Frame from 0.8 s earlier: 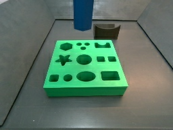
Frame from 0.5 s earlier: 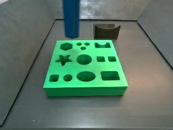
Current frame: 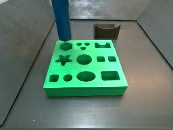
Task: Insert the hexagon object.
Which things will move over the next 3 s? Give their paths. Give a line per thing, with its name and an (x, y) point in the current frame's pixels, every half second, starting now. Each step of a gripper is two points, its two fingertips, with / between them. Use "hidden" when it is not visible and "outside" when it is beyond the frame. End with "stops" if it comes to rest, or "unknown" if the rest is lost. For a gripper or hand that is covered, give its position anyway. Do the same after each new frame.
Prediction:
blue hexagonal peg: (62, 18) (62, 23) (62, 26) (63, 30) (63, 34) (61, 39) (60, 41)
green shape-sorting board: (85, 68) (85, 68) (86, 68) (87, 69) (87, 73) (81, 76) (79, 77)
robot gripper: (52, 7)/(68, 7) (52, 13)/(69, 12) (52, 17)/(69, 17) (53, 21)/(70, 21) (53, 26)/(70, 26) (51, 31)/(68, 31) (51, 34)/(67, 35)

